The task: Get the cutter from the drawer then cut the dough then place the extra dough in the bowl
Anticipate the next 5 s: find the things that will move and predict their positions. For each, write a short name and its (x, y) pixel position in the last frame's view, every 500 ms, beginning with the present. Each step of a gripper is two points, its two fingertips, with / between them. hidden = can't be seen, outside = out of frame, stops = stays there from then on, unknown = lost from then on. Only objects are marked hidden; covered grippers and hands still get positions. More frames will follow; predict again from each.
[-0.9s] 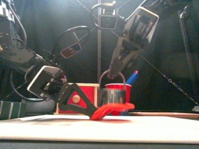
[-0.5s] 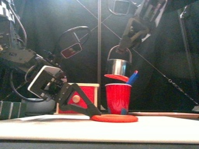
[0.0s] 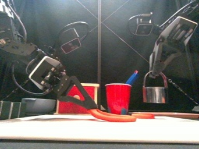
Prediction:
metal round cutter with handle: (155, 91) (150, 94) (142, 102) (141, 104) (141, 105) stops
red dough ring: (111, 117) (109, 113) (109, 113) (109, 113) (108, 113) (105, 115) (101, 116) (101, 117) (101, 117) (90, 103) (73, 79)
robot's left gripper: (89, 98)/(88, 98) (89, 88)/(89, 87) (89, 87)/(88, 86) (89, 88)/(89, 86) (90, 87)/(89, 86) (91, 80)/(91, 76) (90, 95)/(91, 93) (90, 107)/(88, 107) (90, 107)/(88, 107) (98, 73)/(96, 70) (78, 49)/(77, 46)
robot's right gripper: (155, 68)/(152, 72) (151, 73)/(148, 76) (142, 80)/(141, 83) (141, 82)/(140, 85) (142, 85)/(141, 89) (141, 69)/(139, 81) (138, 59)/(134, 73) (136, 58)/(133, 73) (135, 60)/(132, 74) (133, 59)/(130, 73) (128, 59)/(125, 71)

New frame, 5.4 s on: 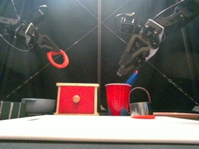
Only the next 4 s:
red dough ring: (58, 59) (50, 73) (44, 84) (44, 85) (43, 87) (42, 90) (42, 92) (42, 93) (43, 94)
robot's left gripper: (57, 50)/(57, 47) (44, 72)/(45, 70) (42, 75)/(46, 71) (39, 77)/(46, 71) (39, 78)/(45, 72) (37, 81)/(45, 73) (37, 86)/(44, 79) (38, 85)/(46, 78) (35, 88)/(44, 80)
robot's right gripper: (125, 61)/(122, 72) (119, 58)/(117, 69) (117, 56)/(115, 67) (117, 58)/(115, 69) (116, 60)/(115, 71) (115, 60)/(114, 71) (115, 62)/(114, 73) stops

